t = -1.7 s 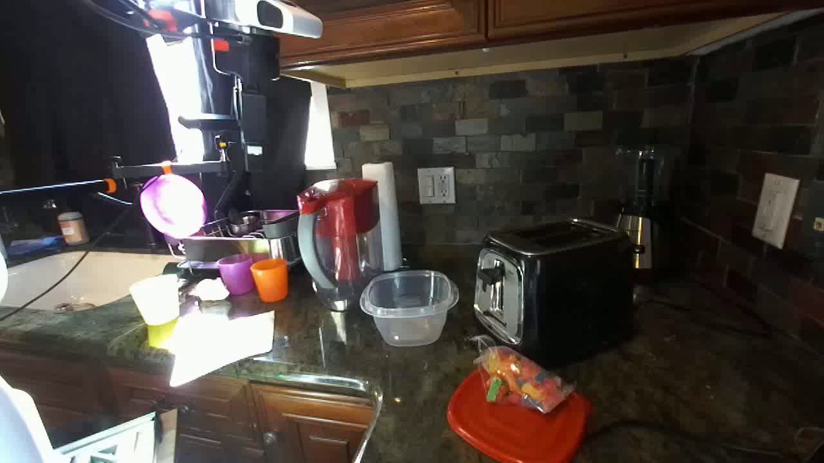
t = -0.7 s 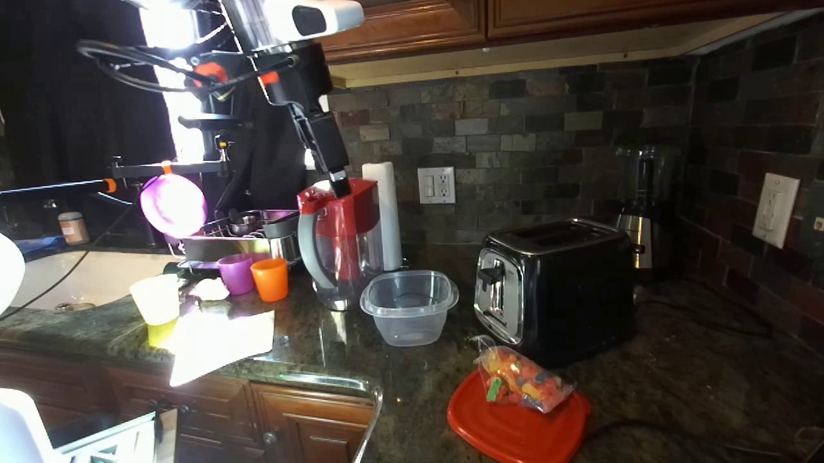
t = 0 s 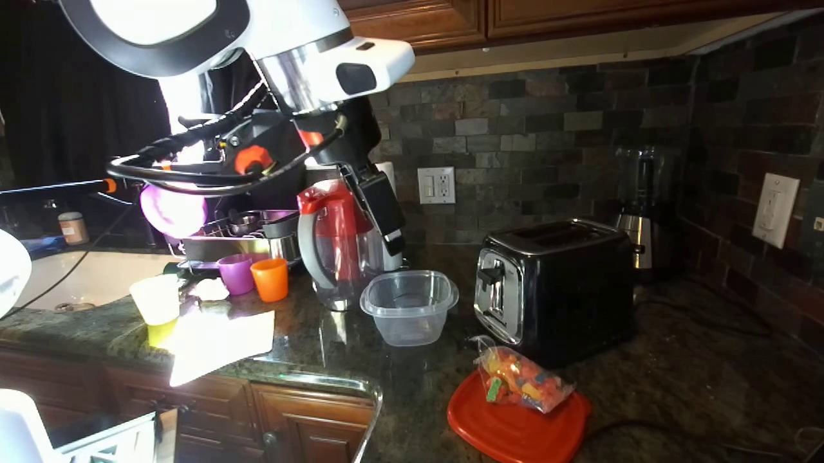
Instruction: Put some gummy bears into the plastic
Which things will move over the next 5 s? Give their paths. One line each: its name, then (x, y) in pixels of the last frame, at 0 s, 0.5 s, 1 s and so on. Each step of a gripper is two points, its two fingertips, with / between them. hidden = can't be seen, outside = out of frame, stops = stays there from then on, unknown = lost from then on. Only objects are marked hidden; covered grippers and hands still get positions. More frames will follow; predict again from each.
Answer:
green gummy bear: (493, 390) (493, 390) hidden hidden hidden (493, 390) (493, 390) (493, 390) (492, 390) (483, 391) (475, 392)
gripper: (398, 251)/(374, 220) (406, 273)/(384, 243) (440, 358)/(416, 327) (467, 402)/(433, 367) (499, 414)/(460, 373) (500, 390)/(471, 359) (500, 387)/(483, 370) (502, 393)/(485, 376) (498, 387)/(493, 382) (500, 392)/(497, 388) (486, 394)/(483, 389)

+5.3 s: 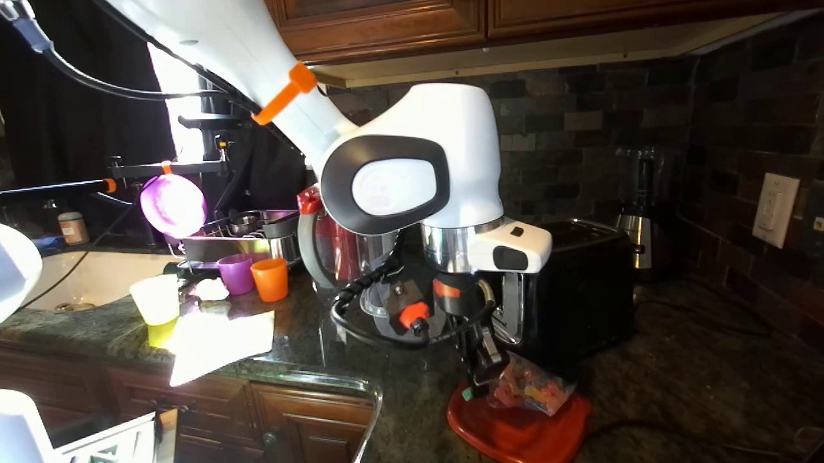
green gummy bear: (469, 392) (442, 421) (418, 446) (416, 455) hidden hidden hidden hidden hidden hidden hidden
gripper: (480, 394)/(477, 389) (466, 403)/(462, 398) (430, 448)/(425, 442) (431, 456)/(425, 451) outside outside outside outside/(372, 411) (480, 412)/(437, 356) (495, 415)/(472, 378) (502, 410)/(481, 376)

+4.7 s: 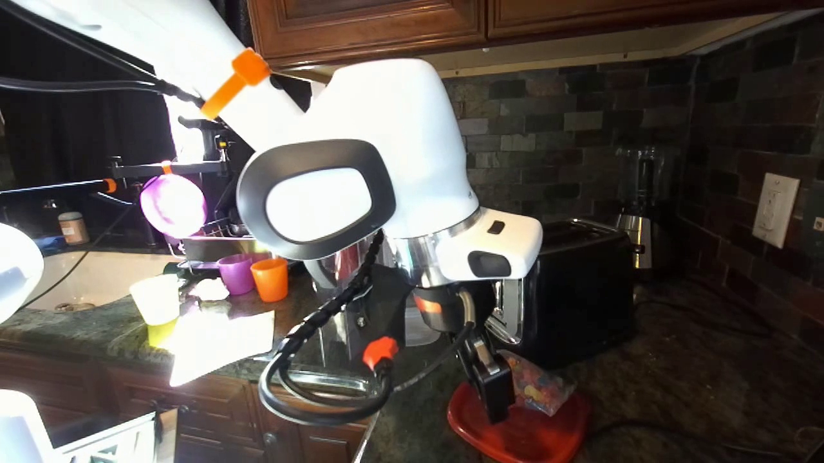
gripper: (498, 417)/(477, 383) (505, 403)/(487, 373) (512, 398)/(497, 373) (512, 396)/(498, 374) (504, 404)/(487, 379) (493, 414)/(476, 388) (500, 406)/(482, 380) (504, 400)/(487, 375) (501, 406)/(486, 382) (504, 407)/(489, 383) (510, 401)/(495, 380)

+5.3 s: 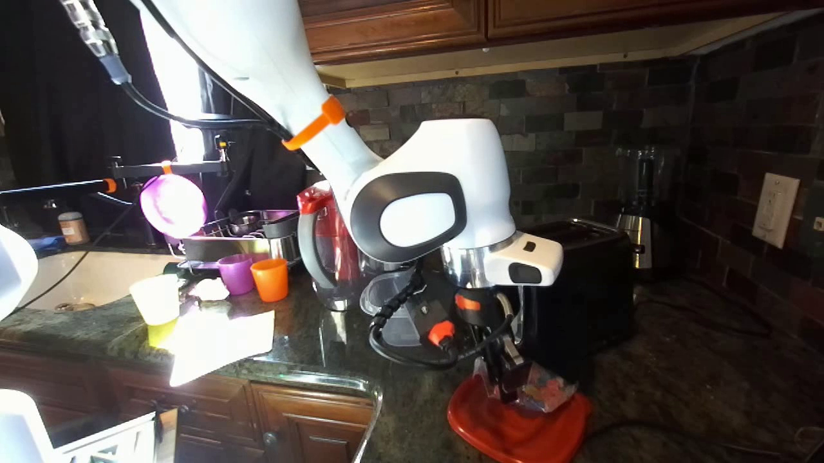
red gummy bear: hidden hidden hidden hidden hidden (507, 392) (501, 382) (492, 366) (478, 361) (484, 365) (453, 393)
gripper: (509, 399)/(497, 383) (509, 397)/(500, 385) (509, 396)/(501, 386) (506, 391)/(504, 389) (505, 390)/(504, 388) (504, 386)/(503, 385) (496, 375)/(494, 373) (487, 358)/(486, 357) (470, 353)/(469, 351) (479, 357)/(478, 355) (440, 348)/(439, 346)

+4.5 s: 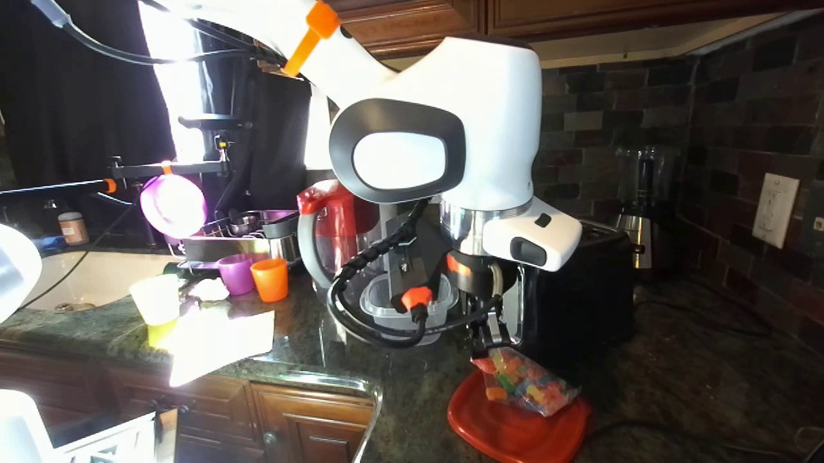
red gummy bear: (484, 365) (451, 395) (417, 425) (390, 449) hidden hidden hidden hidden hidden hidden hidden
gripper: (478, 357)/(478, 355) (437, 350)/(436, 347) (400, 396)/(399, 394) (378, 448)/(376, 446) outside outside outside outside outside outside outside

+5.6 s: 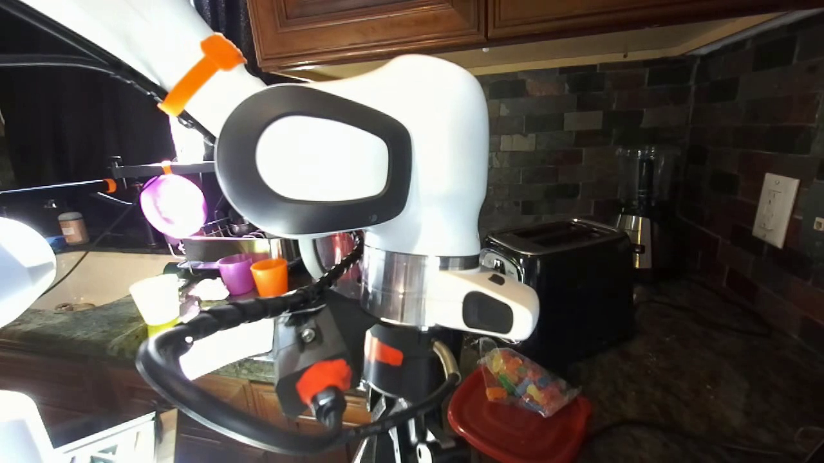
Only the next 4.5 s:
gripper: outside outside outside/(391, 457) outside/(390, 445) outside/(392, 444) outside/(371, 439) outside outside outside outside

